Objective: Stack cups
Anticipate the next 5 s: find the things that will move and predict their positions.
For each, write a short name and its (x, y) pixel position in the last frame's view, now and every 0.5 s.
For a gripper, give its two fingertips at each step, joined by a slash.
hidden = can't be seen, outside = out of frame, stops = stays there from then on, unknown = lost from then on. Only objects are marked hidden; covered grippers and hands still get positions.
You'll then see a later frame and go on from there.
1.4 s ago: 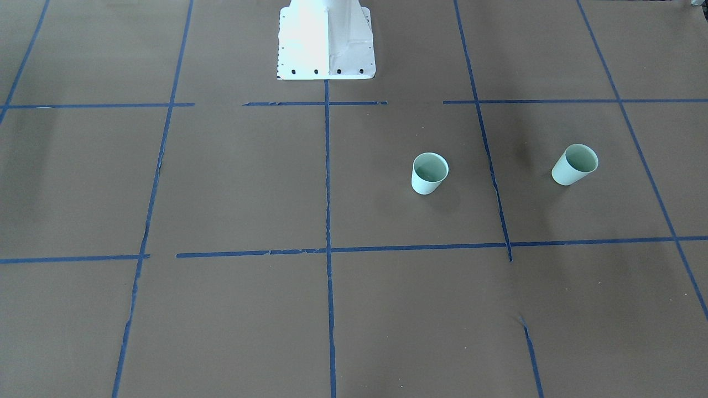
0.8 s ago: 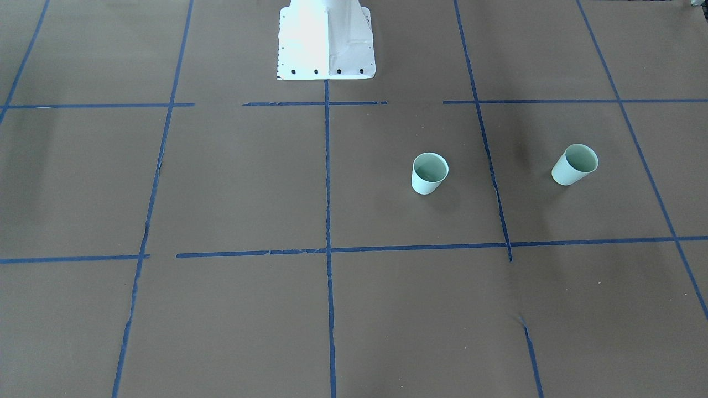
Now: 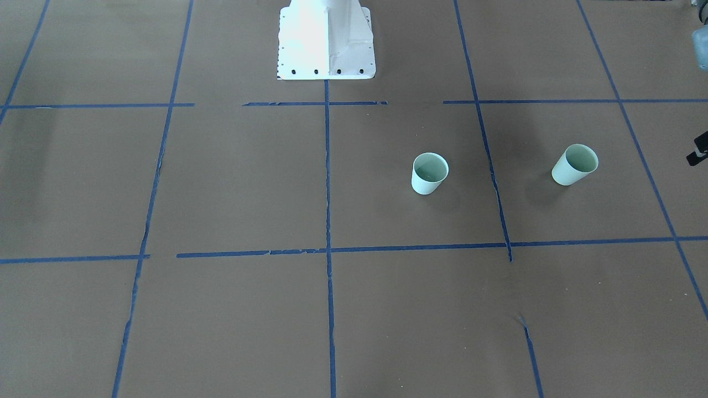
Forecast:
mint green cup: (574, 165) (574, 165) (574, 165) (574, 165) (573, 164) (567, 159) (559, 144) (514, 140) (458, 141) (446, 145) (441, 149)
robot's left gripper: outside/(690, 162) (666, 158)/(631, 157) (624, 154)/(592, 154) (608, 156)/(576, 155) (596, 164)/(574, 163) (580, 162)/(579, 162) (577, 142)/(576, 142) (526, 141)/(525, 141) (453, 141)/(452, 142) (444, 149)/(443, 149) (447, 151)/(446, 151)

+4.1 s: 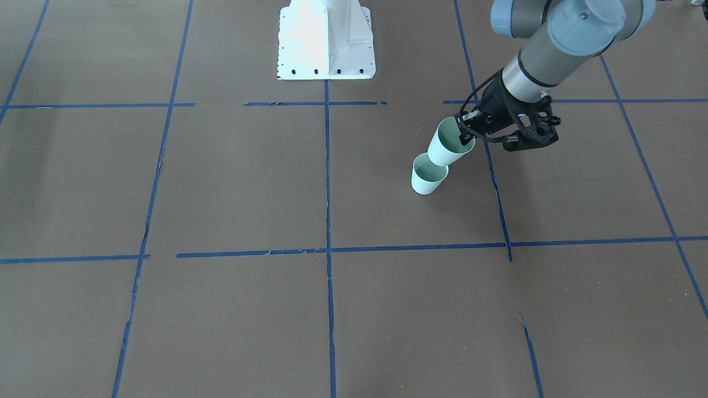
mint green cup: (450, 142) (445, 146) (440, 150) (437, 153) (437, 154) (434, 160) (432, 166) stops
robot's left gripper: (450, 142)/(448, 142) (445, 149)/(444, 149) (448, 151)/(446, 151) (450, 152)/(449, 152) (450, 153)/(449, 153) (453, 153)/(448, 154) (474, 153)/(444, 155) (538, 172)/(498, 170) (689, 194)/(643, 190) outside outside

